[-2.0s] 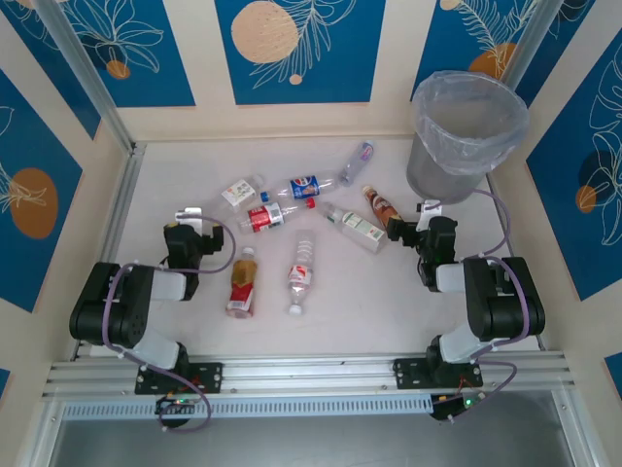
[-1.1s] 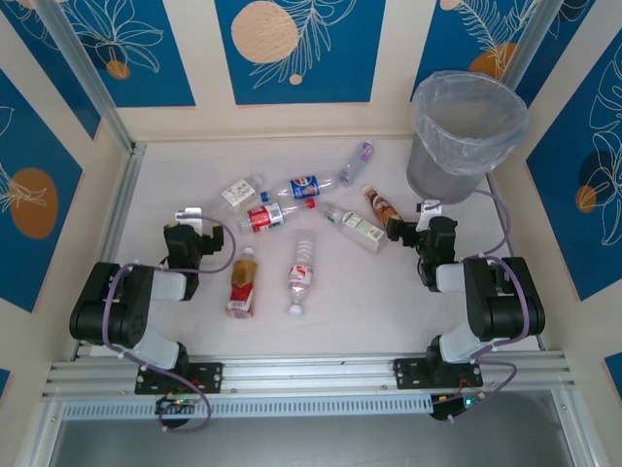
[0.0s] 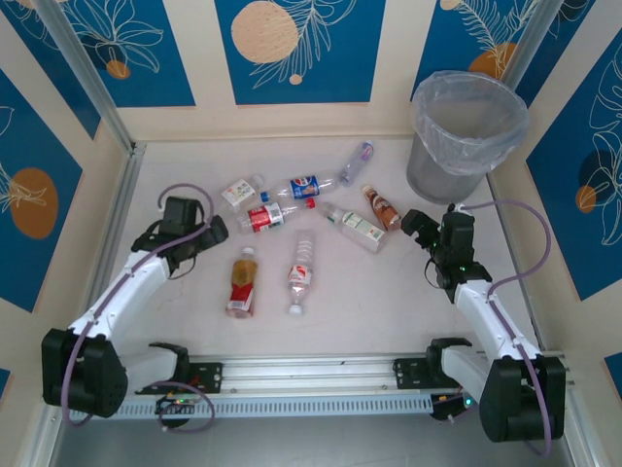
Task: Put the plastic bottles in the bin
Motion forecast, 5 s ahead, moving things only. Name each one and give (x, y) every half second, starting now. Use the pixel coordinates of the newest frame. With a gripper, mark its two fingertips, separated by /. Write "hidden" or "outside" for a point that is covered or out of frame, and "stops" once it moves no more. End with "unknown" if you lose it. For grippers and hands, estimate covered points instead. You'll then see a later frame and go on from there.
red and gold labelled bottle: (242, 284) (242, 284) (242, 284) (245, 284) (249, 282) (260, 272) (275, 262) (290, 252) (305, 241) (316, 227) (336, 202)
robot's left gripper: (185, 244)/(218, 229) (215, 279)/(250, 273) (221, 298)/(256, 297) (227, 301)/(259, 302) (235, 301)/(261, 304) (244, 289)/(265, 294) (276, 256)/(296, 267) (288, 255)/(305, 268) (290, 255)/(308, 268) (285, 249)/(312, 265) (258, 232)/(292, 233)
robot's right gripper: (412, 216)/(439, 233) (409, 224)/(435, 242) (402, 223)/(429, 239) (396, 221)/(424, 237) (381, 216)/(411, 228) (364, 216)/(393, 227) (326, 208)/(342, 218) (309, 201)/(320, 209) (309, 205)/(315, 207) (321, 200)/(327, 203) (360, 169)/(366, 172)

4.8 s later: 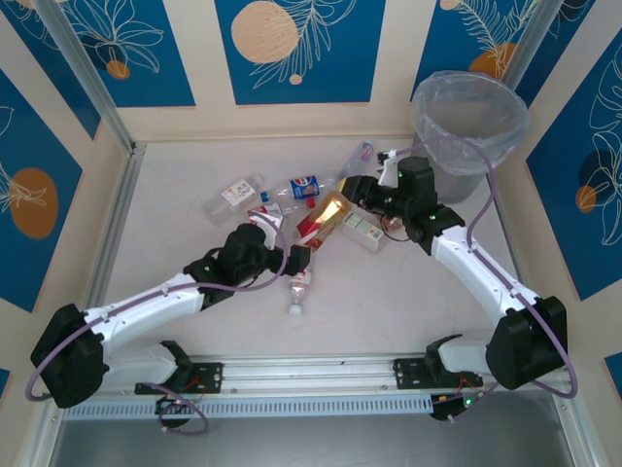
red and gold labelled bottle: (324, 219) (356, 177) (409, 127) (452, 91) (450, 105) hidden hidden hidden hidden hidden hidden
robot's left gripper: (275, 237)/(306, 248) (249, 234)/(283, 228) (240, 245)/(272, 234) (240, 247)/(271, 235) (240, 248)/(272, 237) (241, 251)/(273, 240) (242, 254)/(274, 243) (250, 251)/(282, 242) (259, 252)/(293, 248) (264, 275)/(299, 279) (280, 273)/(314, 278)
robot's right gripper: (342, 185)/(348, 188) (378, 141)/(386, 144) (443, 69)/(455, 70) (466, 66)/(480, 66) (456, 99)/(467, 98) (457, 96)/(484, 99) (437, 100)/(477, 109) (381, 141)/(415, 145) (344, 192)/(375, 196) (353, 213)/(383, 221) (353, 219)/(382, 233)

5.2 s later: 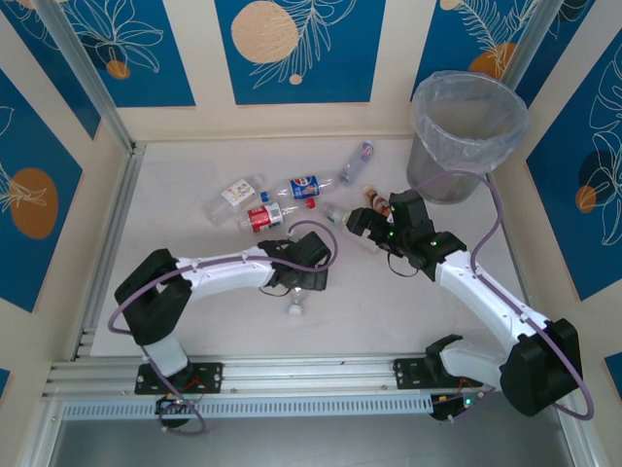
clear water bottle with white cap: (301, 270) (301, 270) (304, 266) (308, 259) (313, 255) (318, 254) (318, 254) (325, 246) (342, 226) (360, 192) (401, 142)
robot's left gripper: (283, 273)/(317, 278) (283, 277)/(314, 281) (289, 280)/(311, 285) (291, 276)/(311, 282) (300, 266)/(320, 276) (308, 262)/(327, 272) (310, 262)/(329, 272) (307, 259)/(331, 273) (285, 250)/(317, 263) (231, 252)/(269, 248) (228, 256)/(265, 251)
robot's right gripper: (353, 221)/(382, 235) (353, 220)/(381, 235) (352, 222)/(380, 238) (352, 220)/(378, 237) (333, 210)/(349, 228) (323, 215)/(338, 231) (321, 221)/(332, 232) (324, 220)/(333, 229) (347, 196)/(356, 204) (368, 159)/(380, 165) (415, 110)/(431, 117)

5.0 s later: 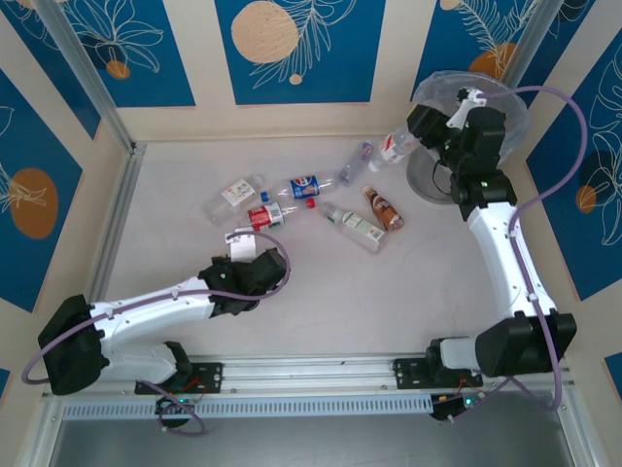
clear water bottle with white cap: (401, 142) (474, 96) (482, 105) (471, 115) (464, 124) (457, 133) (450, 142) stops
robot's left gripper: (228, 256)/(265, 251) (234, 256)/(271, 252) (257, 253)/(293, 254) (256, 254)/(292, 254) (255, 254)/(291, 255) (253, 255)/(289, 254) (244, 260)/(279, 254) (221, 253)/(255, 245) (215, 219)/(248, 216) (236, 205)/(267, 208) (246, 210)/(275, 213)
robot's right gripper: (417, 109)/(432, 116) (488, 76)/(506, 85) (486, 85)/(507, 91) (464, 95)/(486, 97) (455, 97)/(494, 105) (447, 103)/(485, 113) (439, 116)/(474, 131) (424, 140)/(455, 154) (412, 179)/(440, 193) (407, 184)/(433, 200) (407, 186)/(433, 202)

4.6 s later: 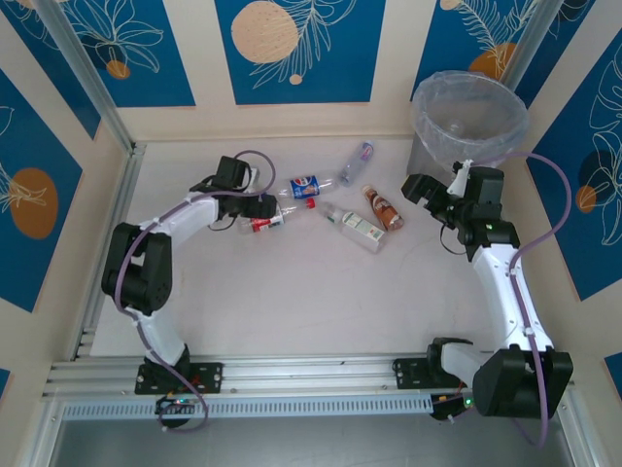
clear bottle with red cap and red label: (274, 217) (276, 221) (279, 224) (281, 223) (284, 223) (288, 220) (304, 215) (319, 214) (328, 221) stops
robot's left gripper: (239, 205)/(269, 208) (247, 212)/(276, 215) (247, 228)/(276, 236) (252, 235)/(279, 249) (255, 238)/(276, 250) (262, 239)/(279, 249) (279, 232)/(295, 242) (300, 237)/(313, 249) (308, 240)/(320, 252) stops
robot's right gripper: (407, 184)/(433, 200) (407, 186)/(433, 202) (406, 187)/(432, 204) (406, 188)/(432, 205) (406, 188)/(432, 205) (405, 188)/(431, 205) (401, 192)/(426, 209) (382, 188)/(399, 206) (365, 182)/(377, 196) (353, 186)/(361, 193) (354, 189)/(358, 192)

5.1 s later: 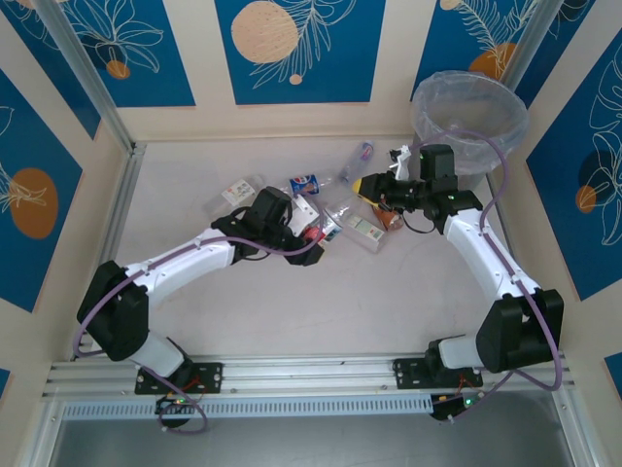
clear bottle with red cap and red label: (331, 221) (338, 217) (360, 202) (404, 171) (451, 129) (472, 108) (476, 107) (466, 112) (457, 117) hidden hidden
robot's left gripper: (310, 239)/(322, 252) (302, 231)/(325, 252) (278, 222)/(307, 240) (259, 220)/(292, 231) (256, 220)/(289, 230) (253, 223)/(286, 232) (252, 224)/(285, 232) (251, 226)/(284, 233) (250, 226)/(284, 233) (250, 227)/(283, 234) (245, 226)/(279, 231)
robot's right gripper: (354, 189)/(359, 192) (362, 184)/(367, 187) (378, 183)/(383, 186) (420, 144)/(428, 145) (470, 109)/(481, 111) (492, 79)/(504, 81) (493, 88)/(505, 89) (469, 94)/(480, 93) (456, 106)/(485, 103) (442, 106)/(484, 106) (435, 111)/(476, 115)

